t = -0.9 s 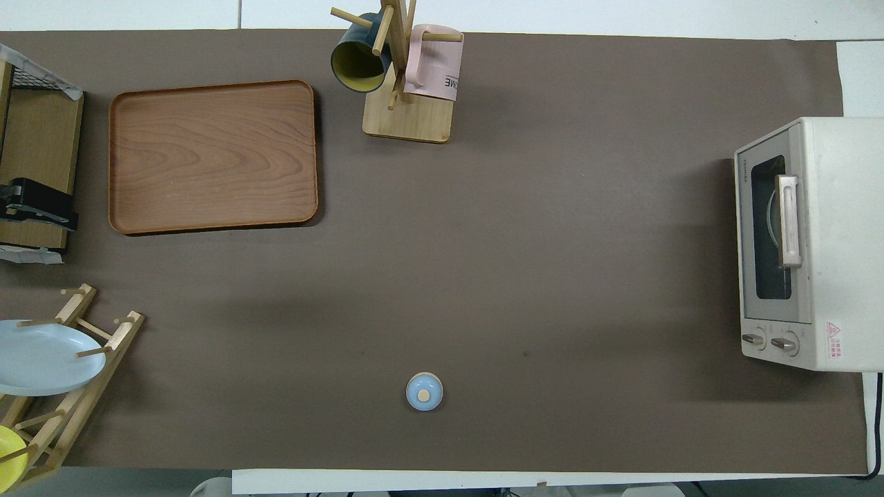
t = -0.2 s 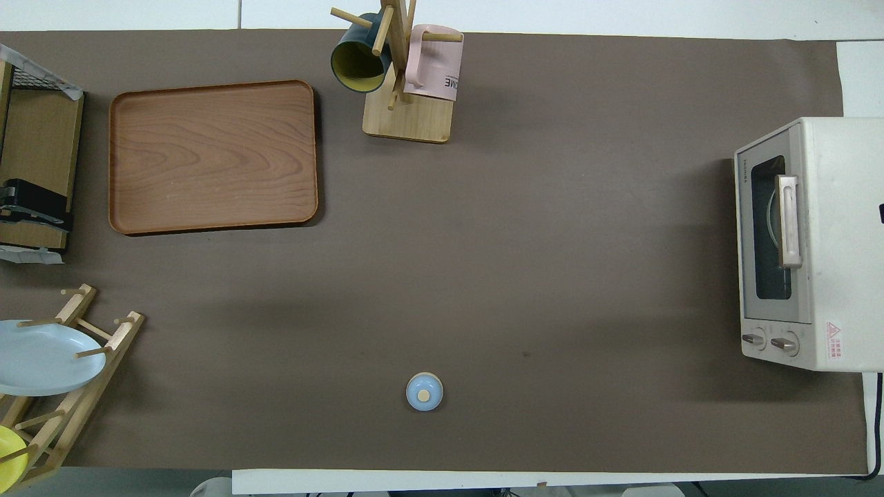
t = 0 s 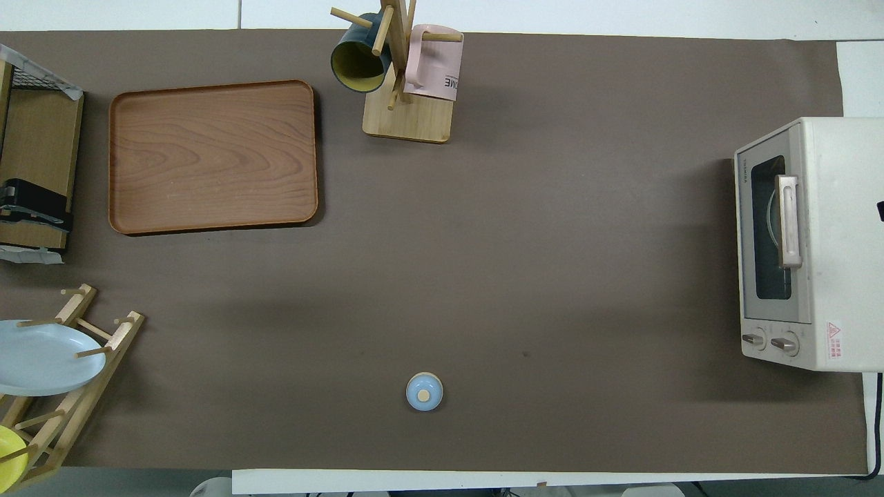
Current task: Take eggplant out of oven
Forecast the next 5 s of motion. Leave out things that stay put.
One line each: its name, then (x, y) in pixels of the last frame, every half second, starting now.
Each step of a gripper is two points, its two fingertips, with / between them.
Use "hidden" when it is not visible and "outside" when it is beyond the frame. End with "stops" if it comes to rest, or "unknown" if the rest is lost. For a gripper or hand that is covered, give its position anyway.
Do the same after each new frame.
toaster oven door: (772, 224) (772, 224) (772, 224) (769, 224) (746, 226) (710, 231) (696, 234) stops
robot's right gripper: outside (848, 201)/(841, 202) (818, 209)/(817, 209) (794, 212)/(793, 212) (755, 212)/(754, 212) (655, 208)/(654, 208) (665, 193)/(642, 197) (702, 220)/(676, 224) (724, 226)/(699, 232) (722, 234)/(713, 236) (651, 226)/(650, 226)

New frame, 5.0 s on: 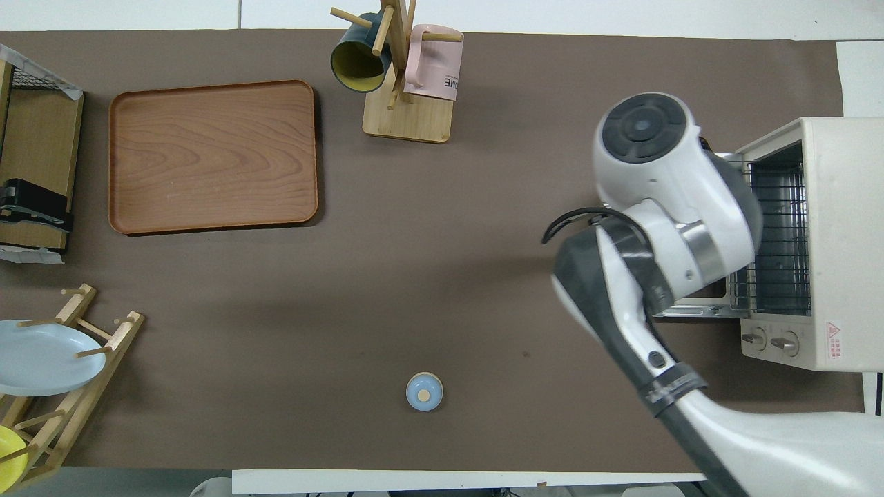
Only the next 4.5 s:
toaster oven door: (695, 235) (695, 235) (695, 235) (695, 235) (695, 235) (695, 235) (695, 235) (702, 232) (738, 226) (772, 224)
pale green plate: hidden (525, 237) (424, 262) stops
dark purple eggplant: hidden (560, 232) (450, 265) (445, 264) (445, 264) (445, 264) (444, 263) (426, 255) (321, 204) (214, 152)
robot's left gripper: (62, 222)/outside (54, 223)/outside (12, 231)/outside (138, 235)/(72, 246) (393, 240)/(341, 253) (451, 268)/(403, 278) (459, 276)/(420, 283) (440, 267)/(419, 274) (338, 207)/(316, 219) (221, 156)/(198, 163)
robot's right gripper: (636, 228)/(635, 228) (448, 244)/(447, 244) (376, 258)/(370, 257) (493, 167)/(456, 164) (558, 216)/(554, 216) (608, 223)/(605, 223) (630, 223)/(626, 223) (649, 219)/(645, 221) (722, 205)/(717, 208) (808, 214)/(791, 222)

